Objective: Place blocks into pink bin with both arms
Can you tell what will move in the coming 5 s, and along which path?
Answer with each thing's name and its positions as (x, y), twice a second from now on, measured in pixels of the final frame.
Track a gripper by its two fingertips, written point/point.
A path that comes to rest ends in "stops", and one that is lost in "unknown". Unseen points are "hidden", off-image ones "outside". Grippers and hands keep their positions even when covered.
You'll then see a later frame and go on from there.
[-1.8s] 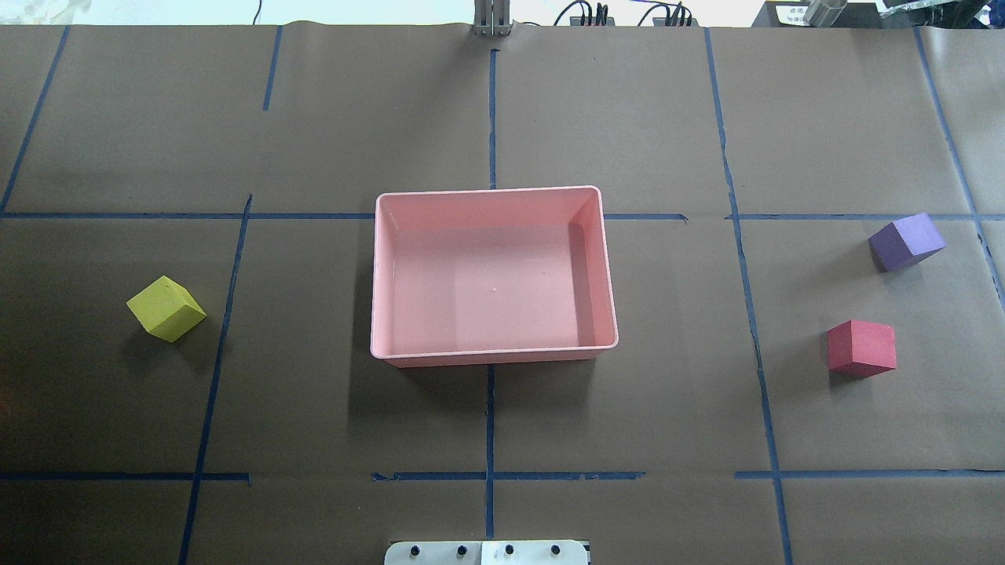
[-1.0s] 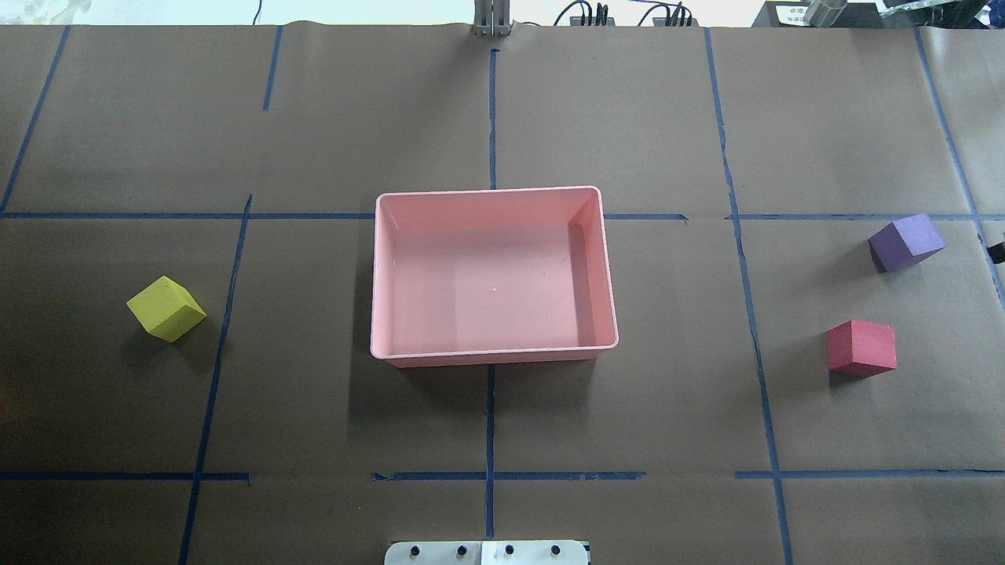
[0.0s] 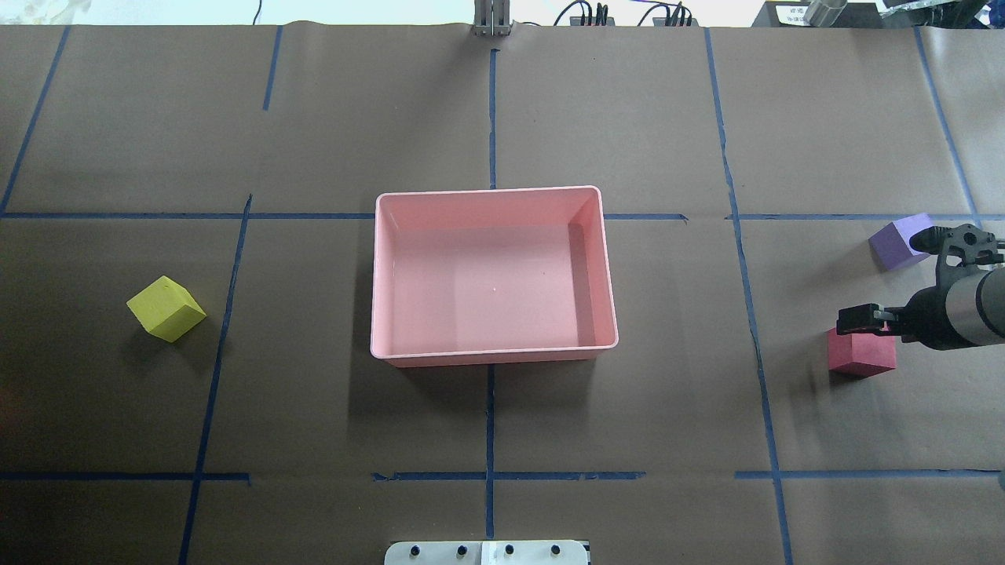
red block: (862, 348) (862, 348) (862, 348) (770, 317) (678, 286) (591, 279) (512, 319) stops
robot's left gripper: outside outside outside outside outside outside outside outside outside (63, 250)/(95, 288) (132, 290)/(162, 328)
robot's right gripper: (839, 326)/(900, 333) (839, 347)/(899, 352) (838, 355)/(879, 357) (787, 338)/(825, 339) (674, 289)/(715, 292) (553, 270)/(599, 275) (513, 271)/(580, 278) (545, 254)/(612, 259) (655, 221)/(721, 216) (810, 225)/(872, 205) (918, 238)/(975, 212)

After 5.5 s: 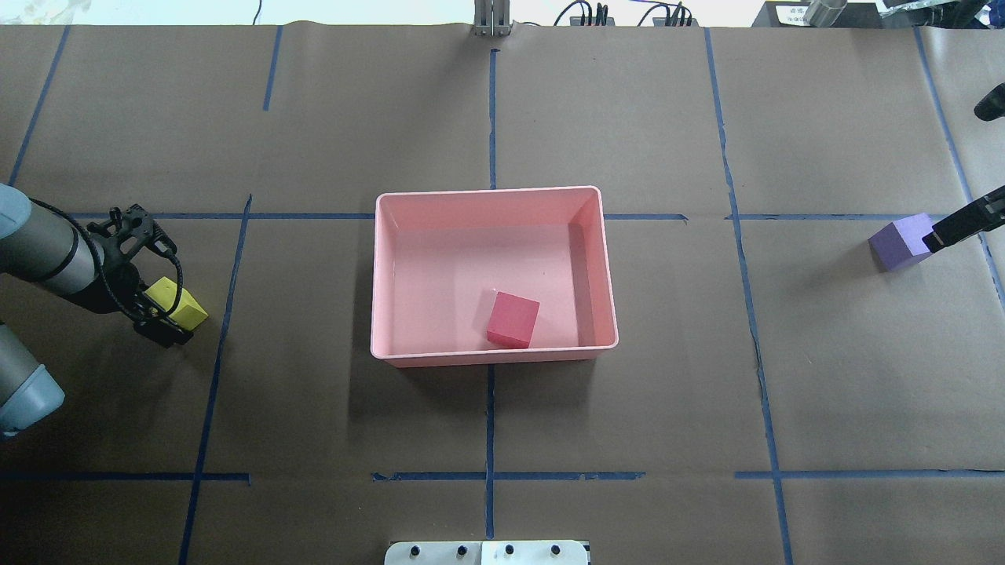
yellow block: (171, 309) (221, 284) (271, 258) (367, 252) (452, 270) (474, 279) stops
purple block: (906, 242) (906, 242) (906, 242) (906, 242) (906, 242) (906, 242) (906, 242) (906, 242) (898, 241) (875, 224) (810, 208)
robot's left gripper: (156, 301)/(184, 337) (178, 301)/(198, 326) (247, 260)/(270, 277) (358, 240)/(391, 249) (407, 255)/(467, 261) (408, 257)/(470, 263) (408, 258)/(471, 265) (408, 260)/(471, 267) (407, 260)/(469, 267) (406, 261)/(468, 268) (362, 258)/(421, 273)
robot's right gripper: (929, 245)/(986, 219) (933, 247)/(989, 222) (959, 253)/outside (999, 257)/outside outside (983, 254)/outside (925, 241)/(969, 217) (894, 252)/(937, 227) (883, 262)/(920, 240) (858, 242)/(886, 227) (789, 218)/(822, 209)

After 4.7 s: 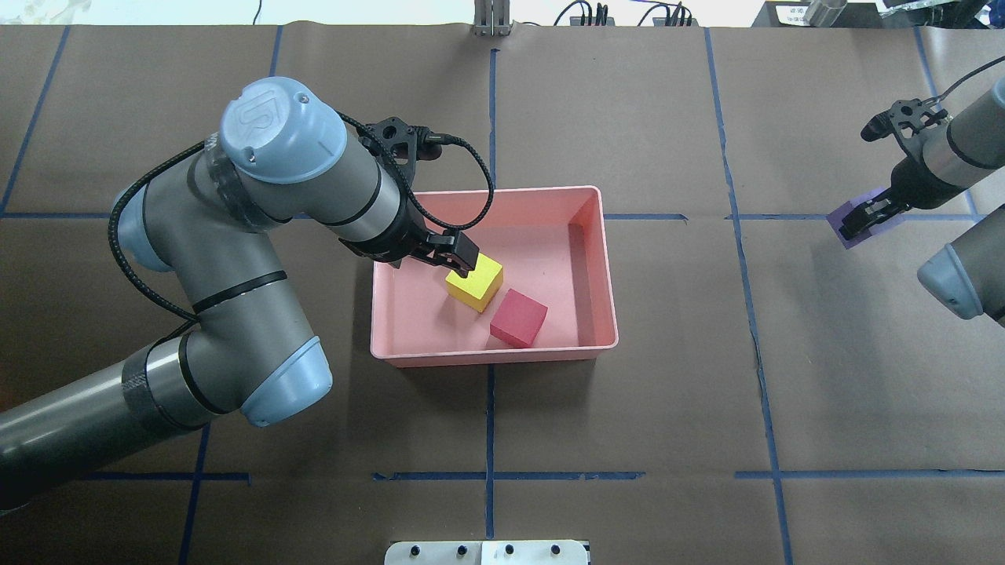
purple block: (865, 217) (782, 204) (678, 213) (586, 246) (573, 243) (560, 241) (551, 239) stops
robot's left gripper: (399, 261)/(460, 270) (337, 248)/(394, 265) (263, 210)/(315, 232) (184, 200)/(230, 230) (89, 221)/(136, 249) outside/(6, 301) outside outside outside outside outside
robot's right gripper: (841, 233)/(871, 219) (756, 216)/(789, 210) (649, 220)/(685, 222) (563, 248)/(606, 252) (520, 270)/(583, 276) (545, 254)/(610, 258) (585, 248)/(650, 250) (596, 250)/(661, 252) (601, 251)/(666, 253) stops

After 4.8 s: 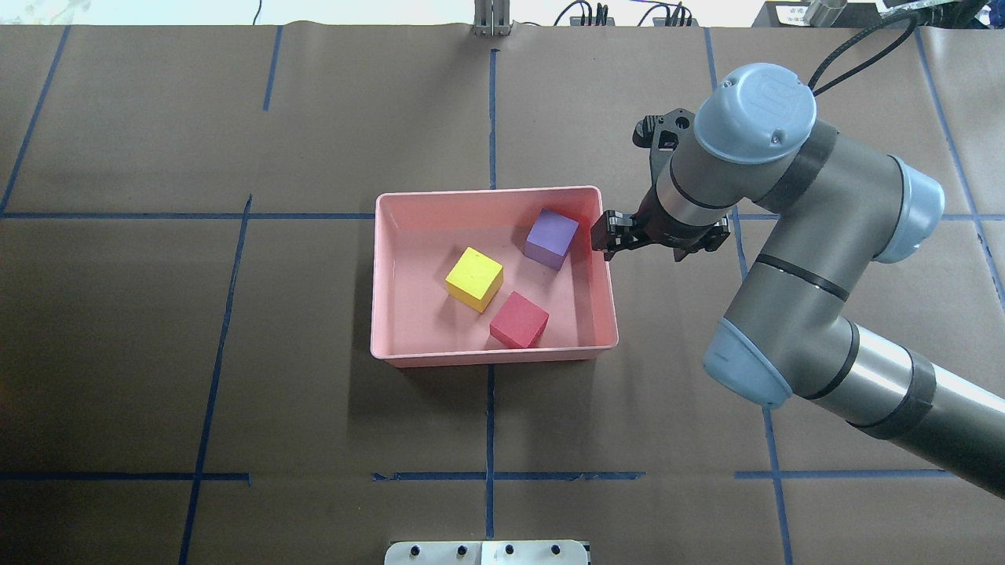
orange block: hidden hidden (13, 356) (113, 305) (213, 253) (365, 259) (446, 302) (457, 317) stops
robot's left gripper: outside outside outside/(21, 360) (63, 290)/(98, 296) (172, 231)/(213, 233) (355, 265)/(400, 261) (387, 268)/(454, 260) (306, 261)/(373, 266) (129, 197)/(194, 218) outside outside
robot's right gripper: (609, 254)/(672, 255) (608, 255)/(672, 255) (612, 246)/(676, 245) (655, 235)/(718, 228) (764, 217)/(823, 200) (894, 213)/(948, 189) (968, 228)/outside outside outside outside outside

